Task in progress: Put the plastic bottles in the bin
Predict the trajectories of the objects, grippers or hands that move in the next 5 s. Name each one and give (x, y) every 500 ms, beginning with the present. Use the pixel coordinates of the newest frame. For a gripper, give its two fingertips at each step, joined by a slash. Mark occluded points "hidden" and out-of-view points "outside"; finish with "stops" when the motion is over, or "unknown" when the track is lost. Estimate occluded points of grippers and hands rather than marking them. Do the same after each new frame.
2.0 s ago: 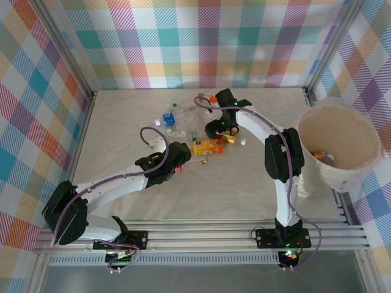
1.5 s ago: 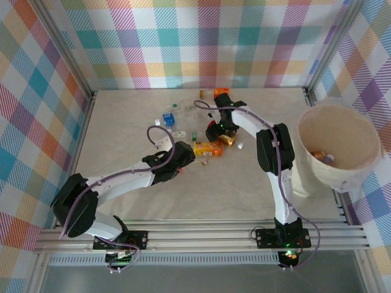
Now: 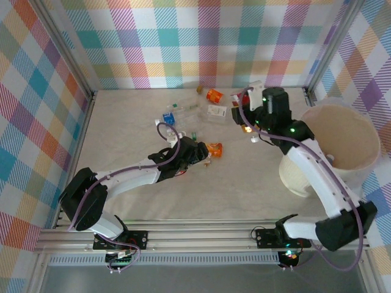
red and gold labelled bottle: (244, 115) (287, 103) (318, 113) (350, 123) hidden hidden hidden (337, 159) stops
clear cola bottle with red label: (183, 165) (183, 165) (183, 165) (183, 165) (183, 165) (183, 165) (184, 165) (193, 165) (202, 172) (207, 170) (213, 157)
robot's left gripper: (183, 157)/(202, 149) (191, 149)/(210, 143) (194, 145)/(213, 139) (179, 146)/(201, 142) (157, 149)/(178, 148) (159, 154)/(181, 157) (165, 157)/(185, 163) (178, 164)/(195, 172) (186, 169)/(200, 181) (194, 171)/(204, 179) (201, 164)/(211, 170)
robot's right gripper: (236, 108)/(251, 103) (277, 97)/(297, 94) (329, 101)/(352, 105) (348, 114)/(369, 121) (354, 122)/(382, 136) (335, 112)/(365, 127) (263, 106)/(285, 106) (231, 112)/(250, 109) (232, 113)/(252, 111) (235, 115)/(256, 113) (236, 119)/(256, 117)

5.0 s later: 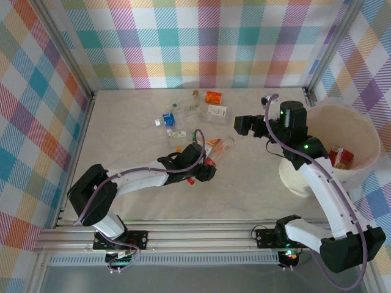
clear cola bottle with red label: (213, 157) (211, 136) (221, 131) (225, 130) (230, 127) (241, 118) (269, 99) (301, 78) (317, 96) (333, 114) (332, 133)
robot's left gripper: (201, 163)/(211, 169) (205, 147)/(215, 149) (218, 141)/(226, 144) (224, 141)/(230, 143) (226, 139)/(232, 141) (219, 138)/(233, 140) (204, 133)/(221, 134) (198, 134)/(216, 134) (194, 136)/(212, 134) (194, 138)/(213, 136) (196, 140)/(215, 138)
robot's right gripper: (236, 119)/(256, 117) (231, 119)/(249, 118) (219, 116)/(231, 117) (219, 115)/(225, 115) (221, 114)/(227, 114) (234, 106)/(243, 105) (255, 89)/(267, 86) (296, 65)/(313, 63) (337, 72)/(355, 73) (348, 97)/(364, 101) (331, 115)/(344, 119)

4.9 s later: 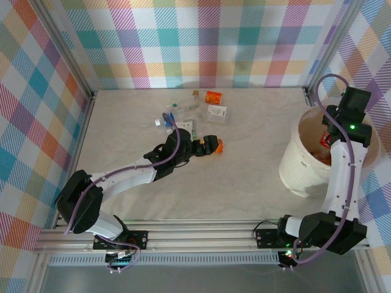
clear cola bottle with red label: (333, 130) (328, 143) (326, 151) (326, 151) (326, 151) (326, 151) (326, 151) (326, 151) (326, 151) (326, 151) hidden
orange juice bottle with yellow cap: (201, 148) (201, 148) (201, 148) (201, 148) (201, 148) (201, 148) (201, 148) (200, 151) (202, 154) (213, 144) (242, 118)
robot's left gripper: (196, 140)/(215, 138) (196, 140)/(214, 138) (194, 139)/(212, 135) (181, 146)/(198, 138) (171, 149)/(189, 140) (163, 153)/(179, 142) (158, 158)/(175, 146) (148, 165)/(164, 151) (151, 166)/(166, 152) (166, 152)/(183, 141) (195, 131)/(211, 128)
robot's right gripper: (335, 114)/(348, 118) (321, 113)/(343, 120) (317, 108)/(341, 117) (285, 97)/(310, 101) (230, 105)/(250, 99) (209, 136)/(222, 123) (199, 155)/(205, 138) (200, 159)/(203, 145) (203, 162)/(205, 153) (208, 149)/(212, 141) (224, 119)/(232, 113)

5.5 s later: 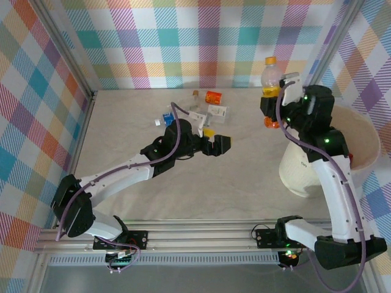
orange juice bottle with yellow cap: (271, 93) (307, 106) (343, 120) hidden hidden (340, 151) stops
robot's left gripper: (215, 133)/(231, 139) (211, 133)/(229, 138) (210, 133)/(229, 138) (205, 134)/(224, 137) (192, 134)/(212, 131) (181, 138)/(201, 133) (170, 132)/(190, 127) (170, 126)/(189, 126) (173, 133)/(191, 135) (173, 139)/(192, 147) (168, 137)/(186, 146)
robot's right gripper: (263, 97)/(274, 94) (324, 100)/(337, 103) (344, 125)/(356, 129) (334, 126)/(359, 135) (324, 117)/(352, 128) (288, 104)/(312, 108) (246, 112)/(267, 108) (245, 115)/(266, 110) stops

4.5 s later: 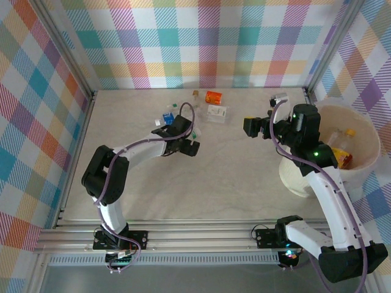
clear bottle with green neck band: (184, 138) (184, 138) (185, 138) (192, 133) (208, 121) (222, 120) (227, 118) (236, 112) (267, 102) (322, 103) (326, 116)
robot's left gripper: (173, 139)/(192, 147) (168, 137)/(186, 145) (172, 144)/(183, 149) (180, 142)/(193, 146) (204, 133)/(212, 135) (220, 137)/(225, 139) (224, 134)/(228, 136) (216, 131)/(227, 134) (196, 131)/(213, 131) (191, 131)/(209, 131) (189, 132)/(208, 131)
robot's right gripper: (245, 118)/(267, 112) (246, 118)/(268, 112) (246, 119)/(269, 112) (242, 120)/(262, 115) (227, 120)/(240, 116) (217, 121)/(223, 115) (219, 119)/(222, 115) (227, 110)/(236, 108) (255, 96)/(268, 92) (316, 86)/(335, 87) (319, 113)/(334, 117)

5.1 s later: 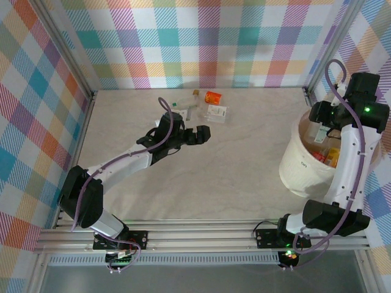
orange juice bottle with yellow cap: (340, 151) (336, 151) (332, 152) stops
clear bottle with green neck band: (324, 118) (316, 130) (308, 142) hidden (307, 146) stops
clear bottle with white cap: (186, 125) (186, 125) (186, 125) (186, 125) (186, 125) (187, 125) (188, 126) (190, 128) (199, 130) (210, 127) (216, 125)
robot's left gripper: (188, 131)/(207, 131) (184, 131)/(203, 130) (173, 133)/(193, 131) (159, 134)/(180, 132) (162, 126)/(182, 127) (174, 125)/(191, 129) (186, 128)/(200, 134) (190, 132)/(200, 137) (190, 137)/(201, 139) (206, 132)/(216, 133) (220, 131)/(226, 134)
robot's right gripper: (316, 115)/(332, 119) (307, 112)/(333, 121) (283, 102)/(307, 107) (227, 110)/(246, 105) (215, 117)/(235, 111) (220, 118)/(241, 111) (221, 118)/(243, 110) (224, 127)/(246, 121) (223, 131)/(244, 128) (216, 126)/(233, 123) (212, 118)/(224, 116)

